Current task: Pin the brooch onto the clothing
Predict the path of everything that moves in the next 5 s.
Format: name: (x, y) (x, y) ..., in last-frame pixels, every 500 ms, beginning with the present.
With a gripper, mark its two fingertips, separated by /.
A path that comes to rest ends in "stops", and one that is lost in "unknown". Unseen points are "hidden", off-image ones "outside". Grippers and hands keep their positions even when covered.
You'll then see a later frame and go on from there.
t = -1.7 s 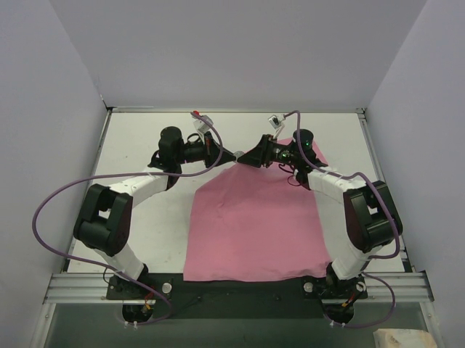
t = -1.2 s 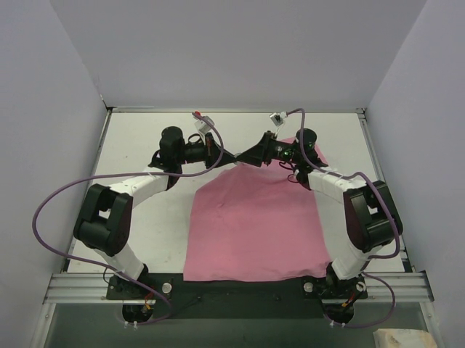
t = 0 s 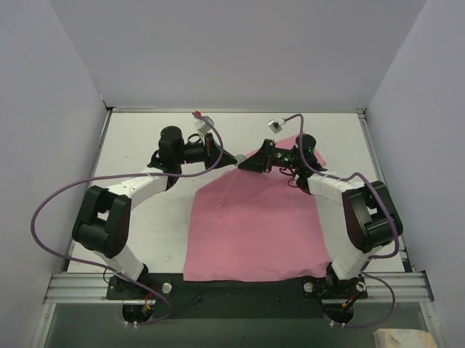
robot's left gripper: (237, 160)/(237, 160) (237, 160)/(237, 160) (237, 159)/(237, 159) (237, 159)/(237, 159) (237, 158)/(237, 158) (240, 159)/(240, 159) (239, 160)/(239, 160) (238, 161)/(238, 161) (237, 164)/(237, 164) (235, 163)/(235, 163) (228, 165)/(228, 165)
robot's right gripper: (238, 166)/(239, 165) (238, 169)/(239, 168) (238, 167)/(239, 166) (237, 166)/(239, 164) (237, 165)/(239, 164) (237, 165)/(239, 164) (238, 166)/(239, 165) (237, 166)/(238, 165) (237, 167)/(238, 167) (237, 167)/(237, 167) (247, 155)/(252, 149)

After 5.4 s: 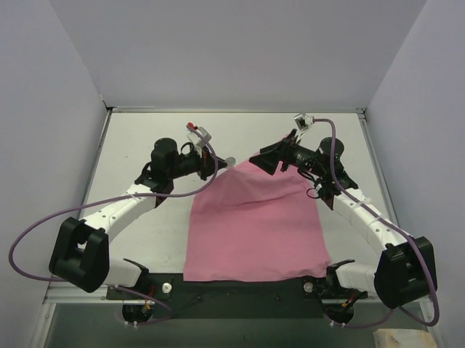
pink t-shirt: (257, 216) (255, 212) (252, 206) (250, 203) (249, 202) (249, 202) (249, 202) (249, 202) (249, 202) (249, 202) (251, 197)
round brooch: (230, 162) (226, 144) (215, 138) (215, 142) stops
robot's left gripper: (226, 163)/(226, 163) (223, 144)/(223, 144) (213, 140)/(213, 140) (196, 136)/(211, 132) (183, 135)/(201, 131) (173, 185)/(191, 178) (168, 223)/(186, 213) (169, 240)/(187, 229) (169, 258)/(187, 247) (183, 262)/(195, 255) (191, 258)/(191, 258)
robot's right gripper: (250, 158)/(261, 150) (257, 171)/(273, 169) (274, 186)/(297, 188) (281, 190)/(305, 194) (286, 191)/(311, 196) (299, 207)/(324, 218) (306, 230)/(326, 245) (306, 239)/(325, 255) (301, 247)/(319, 261) (304, 252)/(312, 258) (304, 254)/(306, 255)

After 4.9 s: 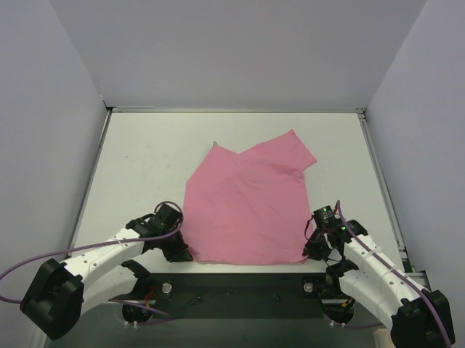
pink t-shirt: (250, 202) (253, 183) (245, 151) (228, 150) (232, 176) (234, 155) (233, 124) (227, 143) (227, 175) (230, 185) (229, 165)
robot's left gripper: (191, 259)/(191, 259) (197, 220)/(197, 220) (186, 113)/(186, 113) (157, 88)/(157, 88) (151, 86)/(151, 86) (168, 76)/(168, 76) (158, 56)/(158, 56) (144, 86)/(144, 86) (131, 104)/(131, 104) (151, 88)/(151, 88) (177, 76)/(177, 76)
robot's right gripper: (304, 255)/(306, 256) (300, 215)/(302, 216) (297, 134)/(300, 135) (323, 121)/(326, 121) (335, 121)/(338, 121) (304, 101)/(306, 101) (314, 76)/(316, 76) (312, 115)/(315, 115) (330, 137)/(332, 135) (318, 117)/(321, 117) (286, 92)/(289, 92)

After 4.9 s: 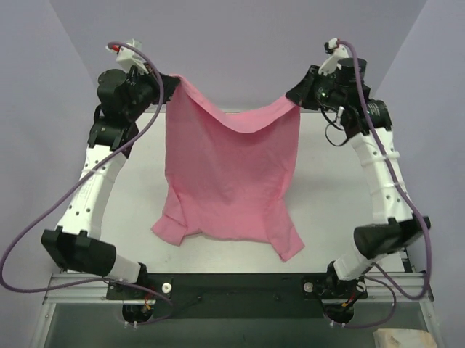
pink t-shirt: (229, 173) (233, 100) (236, 85) (238, 130) (239, 160) (241, 169) (243, 176) (246, 182) (248, 186) stops
round brooch: hidden hidden hidden hidden (210, 131) (211, 134) (213, 137) (217, 142) (219, 145) stops
robot's left gripper: (177, 78)/(177, 78) (159, 22)/(159, 22) (138, 21)/(138, 21) (173, 165)/(173, 165) (172, 202)/(172, 202) (178, 225)/(178, 225) (182, 240)/(182, 240) (181, 249)/(181, 249) (180, 256)/(185, 252) (178, 252)/(189, 243) (178, 216)/(194, 208)
robot's right gripper: (288, 94)/(290, 94) (298, 46)/(300, 47) (326, 29)/(329, 29) (293, 181)/(295, 182) (297, 203)/(299, 204) (299, 226)/(301, 228) (299, 236)/(301, 237) (304, 246)/(306, 247) (303, 249)/(309, 253) (295, 230)/(319, 246) (278, 217)/(304, 224)

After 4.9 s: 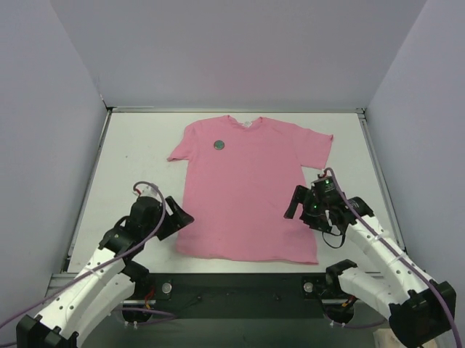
robot's left gripper: (177, 227)/(192, 218) (164, 183)/(179, 170) (159, 164)/(169, 150) (169, 161)/(173, 155) (167, 145)/(167, 145) (225, 126)/(225, 126) (225, 145)/(239, 150) (200, 139)/(207, 136) (211, 143)/(216, 141) (216, 148)/(219, 147) (218, 143)/(218, 143)
robot's right gripper: (285, 216)/(310, 226) (245, 233)/(271, 228) (240, 251)/(265, 242) stops

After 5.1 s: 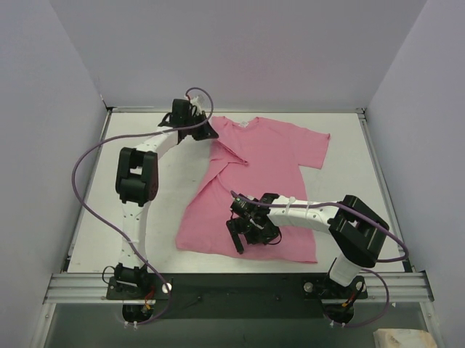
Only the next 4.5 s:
pink t-shirt: (255, 189) (251, 187) (247, 185) (245, 185) stops
robot's left gripper: (217, 136)/(217, 136) (193, 108)/(193, 108) (162, 117)/(162, 117) (151, 124)/(152, 123) (148, 125)/(162, 120) (194, 170)/(194, 170) (203, 216)/(203, 216) (199, 229)/(199, 229) (190, 235)/(190, 235) (186, 213)/(201, 211)
robot's right gripper: (240, 252)/(265, 243) (240, 252)/(265, 243) (240, 252)/(265, 243) (240, 252)/(265, 243) (240, 252)/(265, 242) (250, 224)/(276, 221) (268, 225)/(295, 226) (275, 232)/(301, 239) (274, 232)/(299, 241) (280, 226)/(305, 235)

